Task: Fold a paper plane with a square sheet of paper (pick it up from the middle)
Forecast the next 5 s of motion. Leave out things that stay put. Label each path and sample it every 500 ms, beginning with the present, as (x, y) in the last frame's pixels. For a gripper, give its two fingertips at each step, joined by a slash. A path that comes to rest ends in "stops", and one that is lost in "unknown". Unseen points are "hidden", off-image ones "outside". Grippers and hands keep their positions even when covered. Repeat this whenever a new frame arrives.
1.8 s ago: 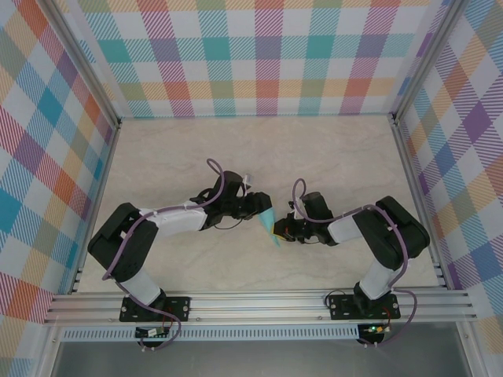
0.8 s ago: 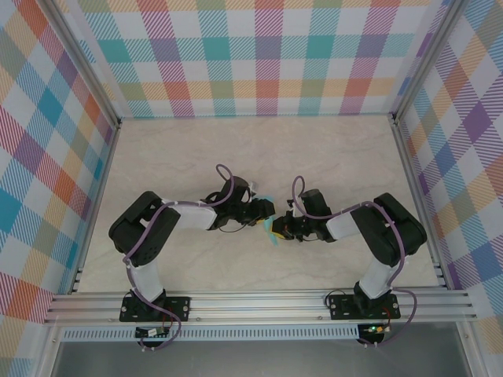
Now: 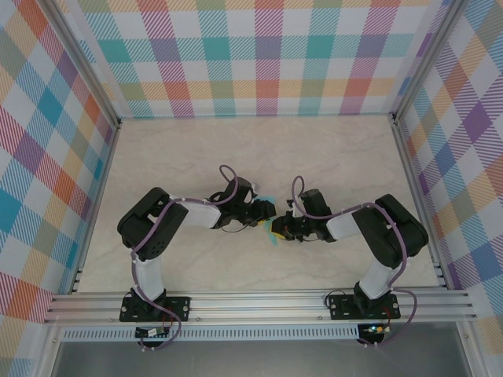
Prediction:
robot's right gripper: (269, 231)/(270, 232) (271, 233)/(273, 234) (272, 236)/(273, 237) (271, 238)/(274, 239) (272, 240)/(273, 241) (272, 240)/(273, 241) (272, 238)/(275, 240) (273, 241)/(275, 242) (274, 242)/(276, 243) (275, 239)/(278, 240) (272, 236)/(275, 237)

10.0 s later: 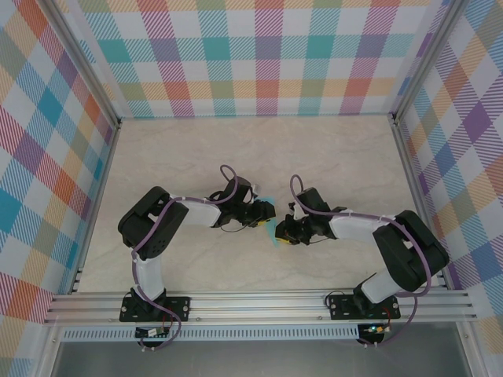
robot's left gripper: (269, 219)/(276, 216) (269, 219)/(276, 216) (269, 219)/(276, 216) (269, 219)/(276, 216) (269, 219)/(276, 215) (267, 217)/(275, 213) (267, 213)/(274, 210) (264, 205)/(270, 202) (258, 195)/(265, 192) (245, 176)/(252, 173) (270, 202)/(275, 201)
robot's right gripper: (275, 237)/(277, 238) (267, 233)/(269, 234) (269, 238)/(271, 239) (266, 231)/(268, 233) (268, 233)/(269, 234) stops

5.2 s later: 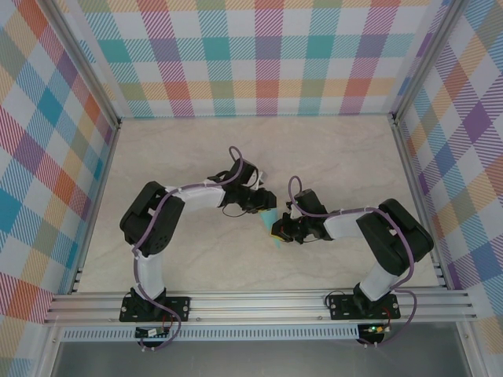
robot's left gripper: (270, 208)/(276, 206) (266, 210)/(272, 209) (260, 201)/(265, 198) (253, 193)/(259, 190) (267, 195)/(274, 193) (268, 215)/(274, 213) stops
robot's right gripper: (271, 234)/(271, 235) (271, 235)/(271, 235) (271, 235)/(271, 235) (271, 235)/(271, 235) (270, 234)/(271, 235) (270, 234)/(271, 235) (271, 237)/(272, 237) (276, 245)/(277, 246) (275, 240)/(276, 241) (271, 242)/(273, 243) (276, 249)/(277, 250)

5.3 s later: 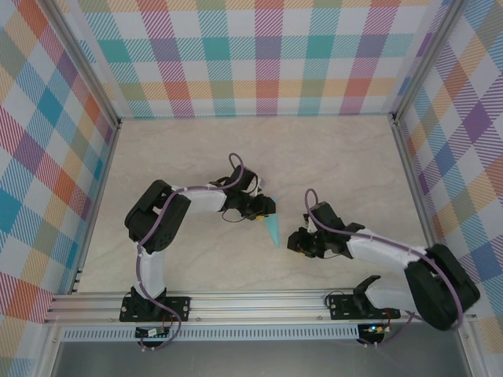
robot's left gripper: (268, 215)/(275, 213) (257, 197)/(273, 195) (250, 210)/(267, 208) (255, 210)/(272, 208) (257, 213)/(270, 212) (254, 215)/(255, 215) stops
robot's right gripper: (288, 247)/(293, 249) (302, 231)/(317, 237) (300, 226)/(314, 236) (289, 225)/(302, 234) (288, 226)/(301, 235) (280, 222)/(292, 230) (272, 217)/(284, 224) (266, 218)/(276, 224) (263, 225)/(272, 229) stops

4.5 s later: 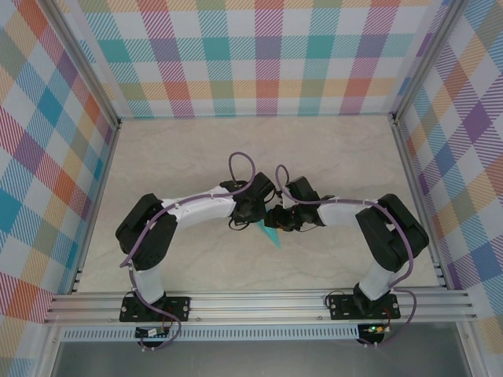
teal paper plane: (267, 217) (268, 217) (273, 208) (281, 203) (280, 206) (279, 205) (277, 203) stops
robot's left gripper: (254, 216)/(254, 216) (254, 216)/(254, 216) (248, 207)/(256, 206) (234, 208)/(243, 206) (229, 210)/(238, 207) (229, 210)/(238, 207) (228, 210)/(237, 208) (227, 210)/(236, 208) (227, 209)/(236, 207) (222, 206)/(233, 203) (163, 202)/(192, 191)
robot's right gripper: (264, 225)/(270, 226) (266, 227)/(269, 228) (274, 219)/(275, 219) (281, 211)/(282, 211) (279, 214)/(282, 215) (278, 214)/(281, 214) (274, 211)/(279, 211) (273, 211)/(279, 211) (271, 209)/(283, 209) (285, 183)/(308, 184) (350, 194)/(380, 201)

